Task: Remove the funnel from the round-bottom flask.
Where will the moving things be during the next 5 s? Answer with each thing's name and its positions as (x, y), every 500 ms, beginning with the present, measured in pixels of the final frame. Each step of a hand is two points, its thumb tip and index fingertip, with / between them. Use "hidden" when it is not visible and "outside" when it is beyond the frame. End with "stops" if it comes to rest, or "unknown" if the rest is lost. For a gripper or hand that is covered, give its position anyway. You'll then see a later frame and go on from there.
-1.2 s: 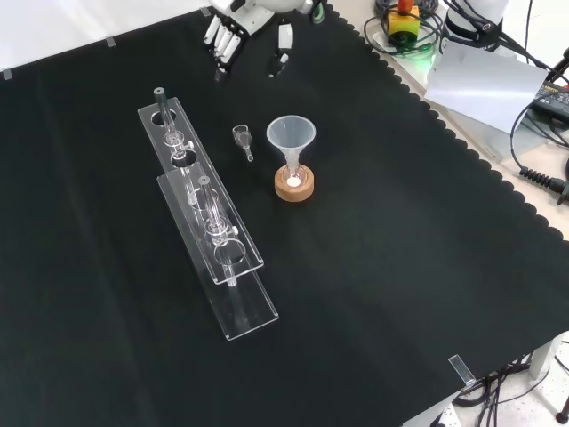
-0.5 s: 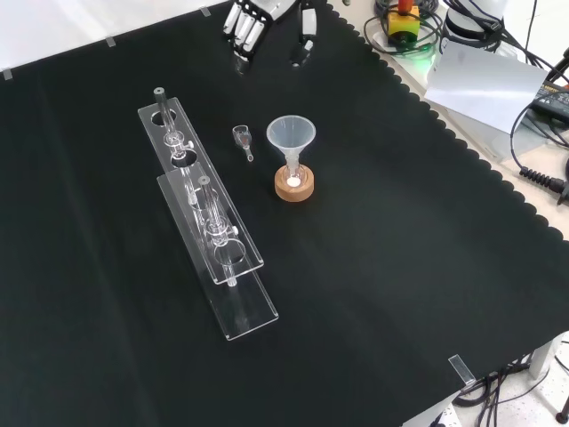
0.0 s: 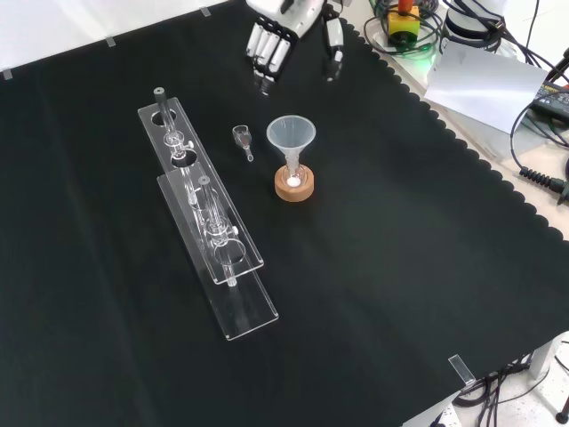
translucent plastic funnel: (292, 141) (292, 141) (292, 141) (292, 141) (292, 142) (292, 142) (292, 139) (292, 134) (291, 127) (291, 114) (296, 116)
white five-fingered robot hand: (331, 78)/(266, 92) (335, 93)/(268, 113) (338, 108)/(271, 135) (340, 121)/(273, 153) (334, 123)/(271, 155) (328, 125)/(270, 157) (324, 124)/(269, 154) (321, 123)/(269, 149) (318, 116)/(269, 141) (318, 101)/(269, 128) (324, 101)/(275, 131)

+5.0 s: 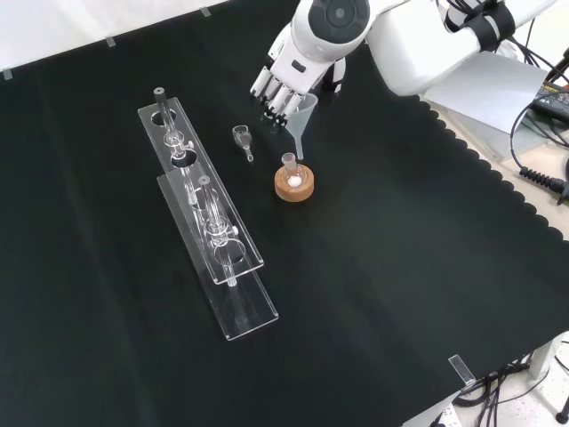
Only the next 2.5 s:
translucent plastic funnel: (296, 116) (291, 108) (286, 101) (283, 96) (270, 85) (253, 71)
white five-fingered robot hand: (324, 101)/(275, 131) (320, 94)/(271, 120) (317, 87)/(268, 109) (314, 84)/(263, 104) (301, 75)/(250, 92) (285, 62)/(231, 77)

